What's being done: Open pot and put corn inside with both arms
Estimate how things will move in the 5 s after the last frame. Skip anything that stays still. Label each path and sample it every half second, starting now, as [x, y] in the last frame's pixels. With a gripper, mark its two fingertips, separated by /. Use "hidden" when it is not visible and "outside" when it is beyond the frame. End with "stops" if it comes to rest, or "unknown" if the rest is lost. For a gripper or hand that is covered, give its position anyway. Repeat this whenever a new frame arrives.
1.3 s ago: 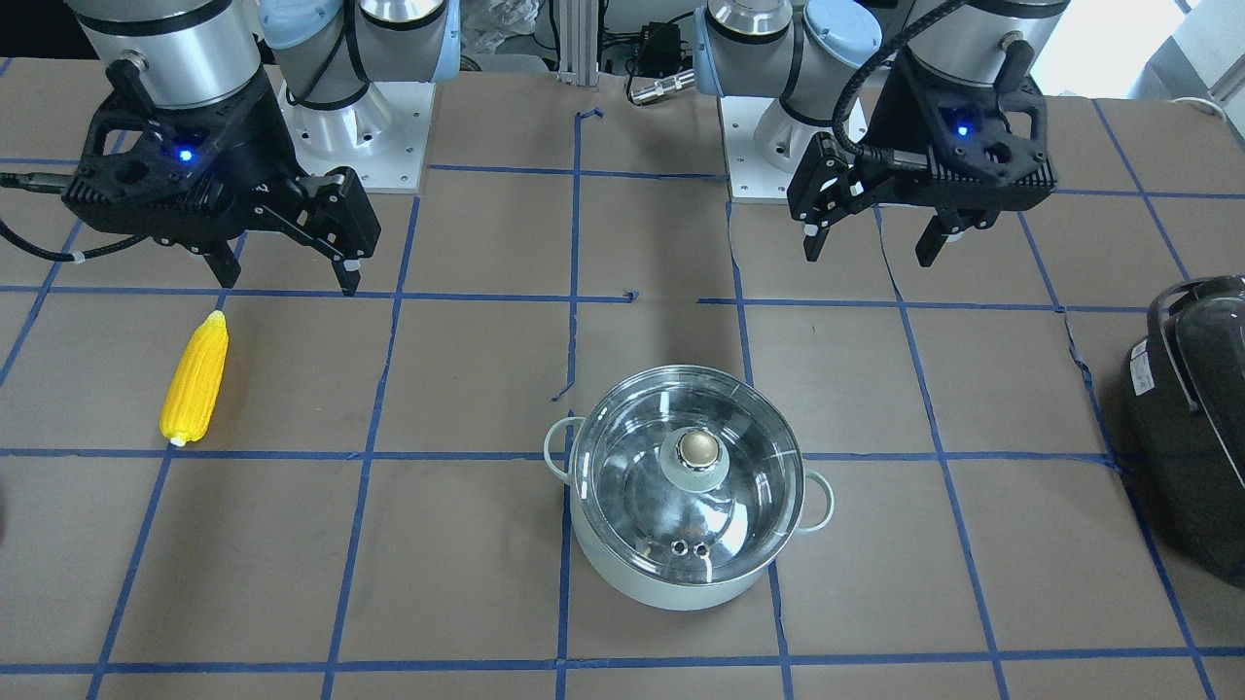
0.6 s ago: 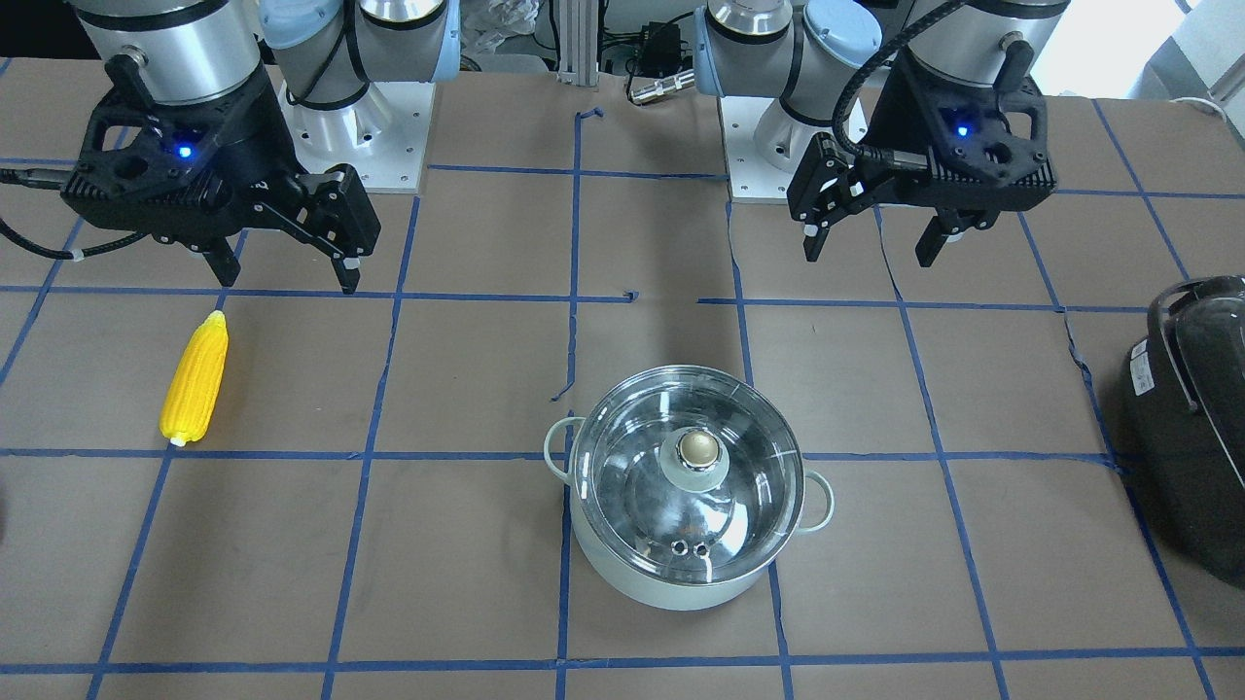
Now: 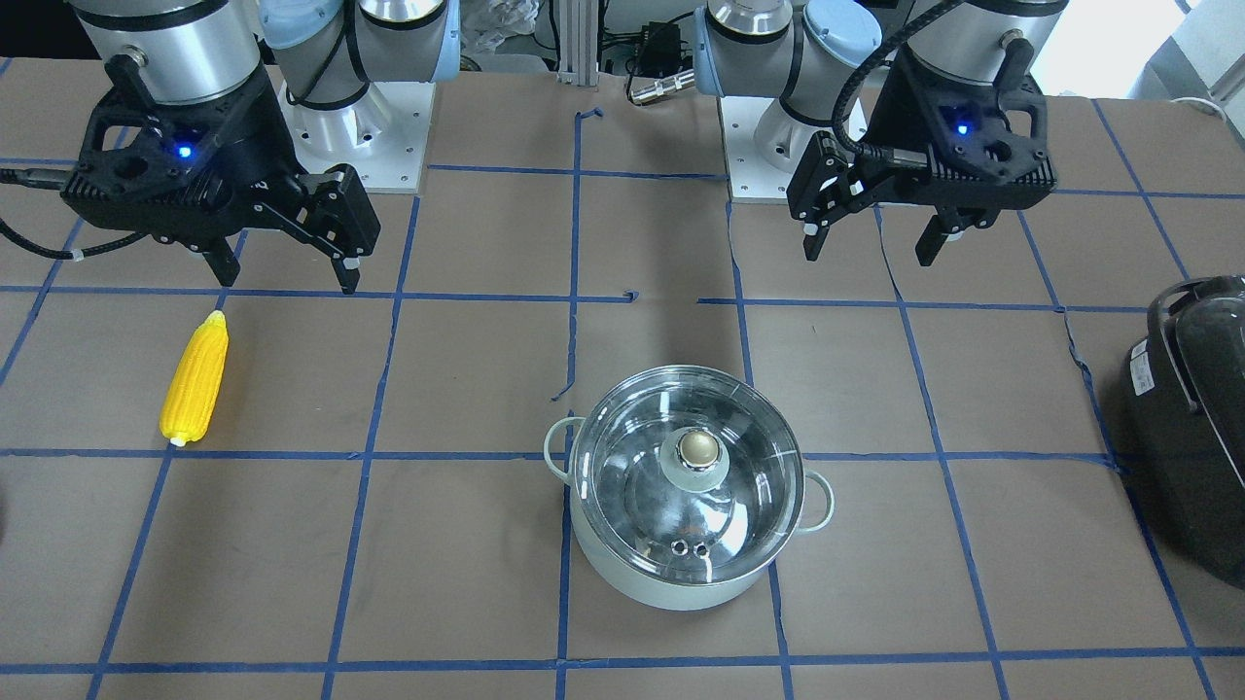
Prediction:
glass pot lid: [689, 473] [689, 473] [689, 473] [689, 473] [689, 473] [689, 473] [689, 473] [689, 473] [689, 473] [711, 472] [749, 470]
robot's left gripper: [916, 259]/[813, 255] [915, 258]/[812, 254] [915, 259]/[812, 254] [915, 259]/[813, 255] [914, 260]/[812, 257] [907, 260]/[804, 257] [858, 271]/[755, 272] [776, 367]/[682, 374] [734, 434]/[649, 439] [722, 447]/[652, 446] [710, 451]/[665, 449]
robot's right gripper: [349, 287]/[239, 280] [349, 287]/[239, 280] [349, 287]/[239, 280] [349, 287]/[239, 280] [349, 287]/[239, 280] [349, 287]/[239, 280] [349, 287]/[239, 280] [349, 287]/[239, 280] [344, 290]/[234, 282] [283, 330]/[174, 321] [213, 397]/[109, 393]

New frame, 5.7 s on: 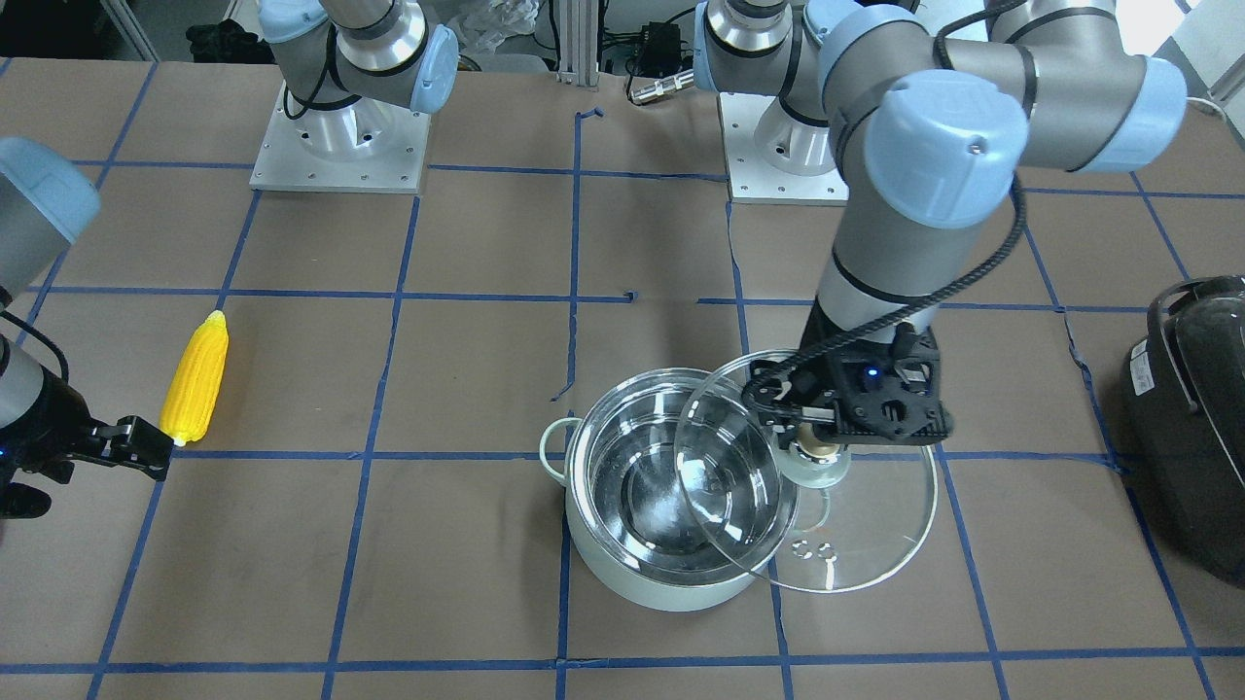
glass pot lid: [805, 469] [905, 473] [999, 477] [971, 481] [949, 482] stops
yellow corn cob: [194, 379] [194, 379] [194, 379] [194, 379] [192, 377] [238, 387] [328, 409] [418, 432] [517, 447] [616, 463] [672, 471]
robot's left gripper: [830, 442]/[780, 441] [994, 458]/[946, 455] [1028, 462]/[987, 457] [993, 469]/[955, 464] [976, 463]/[938, 458] [988, 461]/[935, 455] [1036, 439]/[959, 431] [1066, 361]/[977, 350] [1079, 292]/[979, 282] [1051, 256]/[948, 248] [1042, 250]/[940, 242]
robot's right gripper: [162, 473]/[73, 474] [180, 469]/[103, 466] [214, 420]/[146, 414] [229, 398]/[166, 391] [220, 388]/[187, 384] [209, 396]/[184, 393] [255, 426]/[225, 423] [444, 440]/[412, 437] [601, 462]/[569, 457] [682, 471]/[651, 468] [701, 471]/[672, 470]

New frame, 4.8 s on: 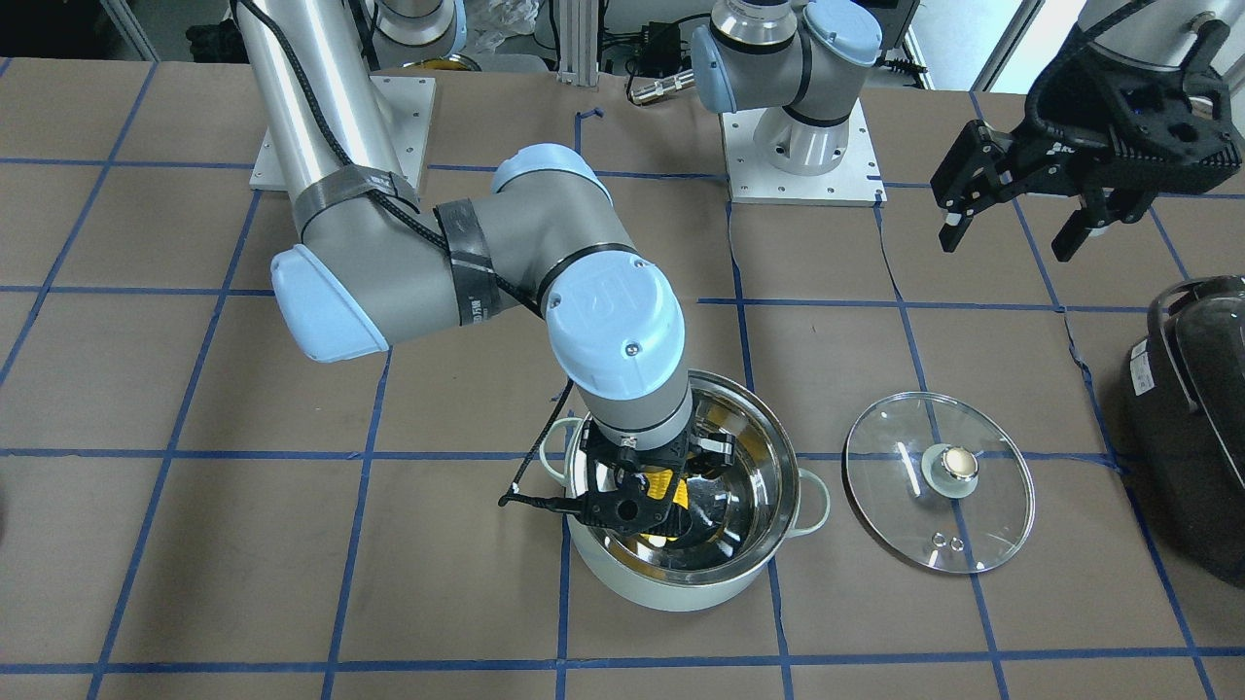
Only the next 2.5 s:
robot's left gripper: [1044, 251]/[941, 243] [1041, 250]/[939, 241] [1040, 250]/[938, 242] [1039, 251]/[937, 242] [1033, 249]/[931, 242] [951, 224]/[844, 225]
robot's right gripper: [701, 471]/[671, 469] [692, 465]/[663, 465] [707, 462]/[638, 464] [666, 432]/[574, 433] [439, 377]/[338, 373] [324, 307]/[219, 301]

